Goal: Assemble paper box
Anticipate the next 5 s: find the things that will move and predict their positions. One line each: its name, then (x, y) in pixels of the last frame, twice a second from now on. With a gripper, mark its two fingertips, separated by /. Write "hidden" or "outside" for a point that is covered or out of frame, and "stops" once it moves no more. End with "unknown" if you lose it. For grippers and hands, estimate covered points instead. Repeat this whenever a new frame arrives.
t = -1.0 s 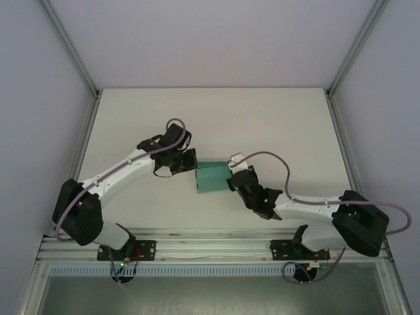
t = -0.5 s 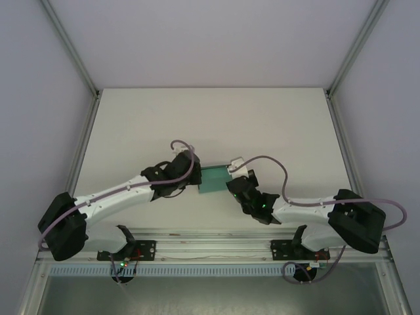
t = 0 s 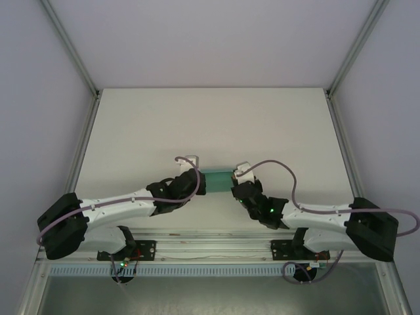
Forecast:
teal paper box: (219, 180) (221, 180) (223, 181) (224, 182) (224, 182) (224, 182) (225, 182) (225, 183) (227, 182) stops
left gripper: (205, 176)/(204, 188) (206, 177)/(205, 188) (210, 186)/(207, 193) (214, 192)/(209, 196) (212, 176)/(208, 181) (206, 174)/(205, 179) (206, 174)/(205, 179) (208, 174)/(206, 179) (210, 176)/(209, 180) (212, 177)/(211, 181) (214, 175)/(212, 180)
right gripper: (233, 184)/(234, 173) (238, 184)/(238, 174) (239, 181)/(239, 172) (240, 178)/(240, 171) (240, 178)/(240, 171) (240, 178)/(240, 171) (241, 180)/(241, 171) (242, 182)/(243, 170) (244, 183)/(246, 167) (246, 184)/(248, 166) (244, 183)/(245, 168)

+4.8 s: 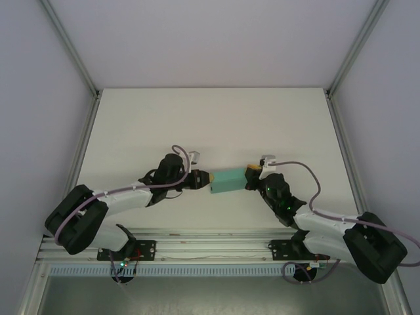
teal paper box: (229, 180) (230, 181) (230, 181) (230, 180) (230, 179) hidden hidden (228, 159) stops
left gripper: (213, 177)/(212, 180) (215, 173)/(212, 179) (207, 160)/(205, 166) (195, 160)/(193, 166) (189, 163)/(187, 169) (187, 163)/(185, 168) (185, 163)/(183, 168) (183, 164)/(181, 169) (167, 162)/(173, 165) (142, 159)/(161, 158) (117, 156)/(149, 150)
right gripper: (247, 185)/(249, 166) (240, 179)/(238, 171) (232, 179)/(233, 171) (230, 190)/(235, 181) (231, 189)/(234, 174) (227, 177)/(232, 166) (225, 178)/(230, 168) (224, 183)/(228, 173) (236, 177)/(248, 170) (256, 163)/(281, 163) (277, 149)/(314, 156)

